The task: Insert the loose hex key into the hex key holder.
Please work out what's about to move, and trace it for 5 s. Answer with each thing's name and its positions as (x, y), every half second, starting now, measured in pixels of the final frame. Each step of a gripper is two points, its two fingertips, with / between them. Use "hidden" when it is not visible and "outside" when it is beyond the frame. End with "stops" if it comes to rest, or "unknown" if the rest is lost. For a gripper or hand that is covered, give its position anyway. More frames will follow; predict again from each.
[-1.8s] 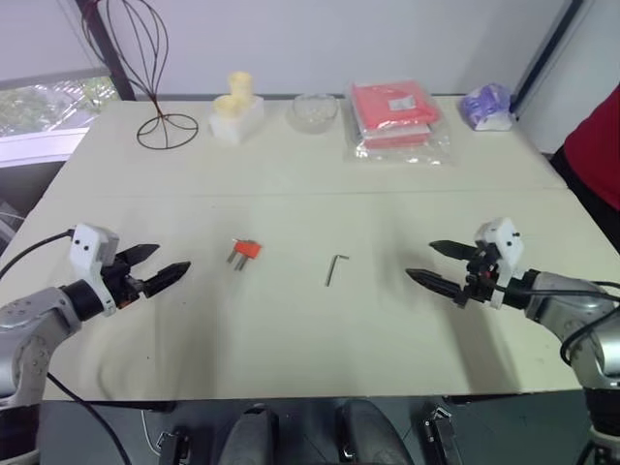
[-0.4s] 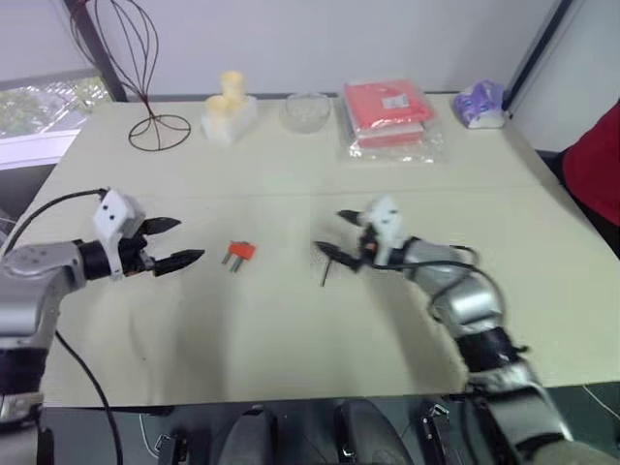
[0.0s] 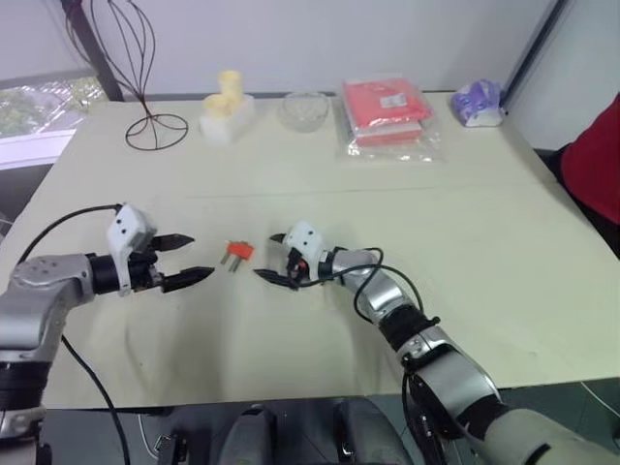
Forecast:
orange hex key holder with keys: (238, 254) (236, 255) (233, 256) (260, 227) (276, 208) (281, 198) (278, 194) (277, 193) (271, 204) (271, 227) (271, 234)
left gripper: (195, 239)/(215, 269) (199, 251)/(222, 277) (199, 254)/(224, 279) (228, 206)/(247, 226) (245, 193)/(257, 211) (259, 194)/(271, 214) (277, 185)/(289, 203) (291, 186)/(297, 192) (286, 199)/(292, 205) (285, 221)/(291, 227) (285, 229)/(291, 233)
right gripper: (268, 237)/(253, 270) (256, 235)/(239, 268) (243, 245)/(235, 260) (265, 214)/(269, 233) (281, 195)/(289, 215) (287, 185)/(293, 205) (285, 181)/(290, 201) (284, 180)/(289, 201) (292, 177)/(298, 223) (326, 236)/(312, 265) (343, 261)/(319, 276)

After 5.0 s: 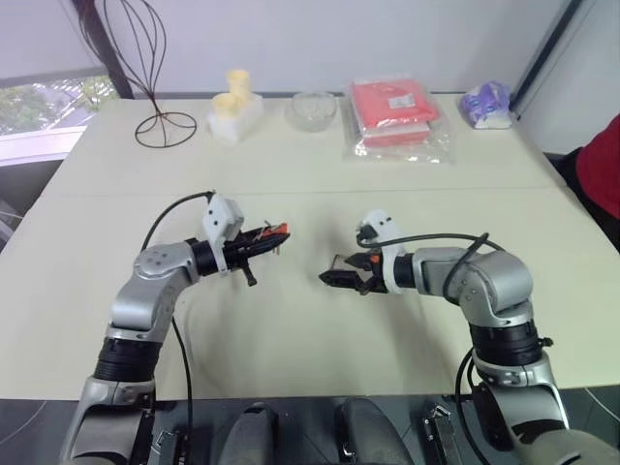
orange hex key holder with keys: (271, 234) (266, 228) (272, 221) (277, 215) (297, 194) (303, 186) (305, 182) (308, 181) (307, 188) (303, 189) (306, 183)
silver L-shaped hex key: (333, 266) (330, 266) (324, 201) (318, 136) (311, 138) (310, 137) (313, 138) stops
left gripper: (285, 229)/(291, 233) (279, 220)/(285, 225) (284, 216)/(290, 221) (290, 211)/(295, 217) (310, 188)/(317, 195) (316, 180)/(322, 187) (318, 176)/(324, 182) (322, 174)/(328, 180) (321, 183)/(327, 188) (317, 184)/(323, 190) (320, 177)/(326, 183)
right gripper: (343, 261)/(319, 276) (316, 252)/(291, 267) (315, 185)/(299, 194) (314, 117)/(308, 121) (307, 119)/(301, 123) (305, 118)/(299, 121) (308, 118)/(302, 121) (310, 121)/(304, 124) (312, 124)/(306, 127) stops

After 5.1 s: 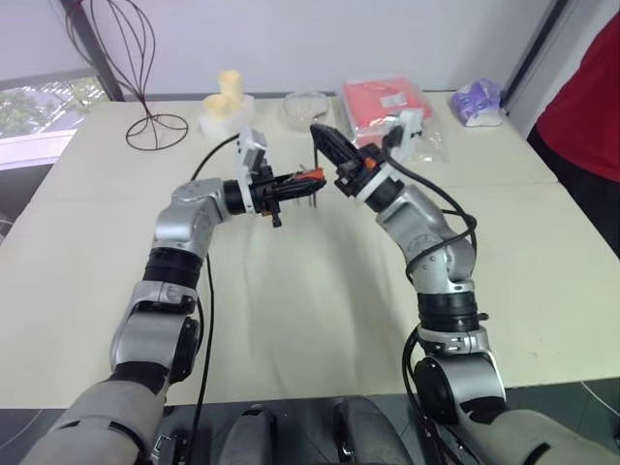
orange hex key holder with keys: (307, 182) (305, 186) (302, 184) (302, 182) (302, 180) (296, 186) (289, 201) (294, 206) (300, 212) (300, 219) (293, 228)
silver L-shaped hex key: (315, 142) (313, 142) (313, 142) (314, 143) (313, 145) (307, 160) (299, 182) (304, 185) (311, 196) (311, 206) (303, 221)
left gripper: (321, 175)/(326, 181) (319, 180)/(325, 186) (316, 177)/(321, 183) (315, 175)/(321, 181) (316, 173)/(322, 179) (309, 179)/(315, 185) (302, 195)/(308, 201) (307, 200)/(313, 205) (313, 207)/(319, 213) (314, 215)/(320, 221) (304, 224)/(311, 230)
right gripper: (316, 123)/(310, 126) (313, 124)/(307, 127) (313, 123)/(307, 126) (314, 124)/(308, 127) (314, 128)/(307, 131) (331, 150)/(314, 159) (348, 191)/(325, 209) (337, 186)/(311, 203) (312, 181)/(296, 191) (309, 186)/(301, 191) (322, 185)/(307, 194)

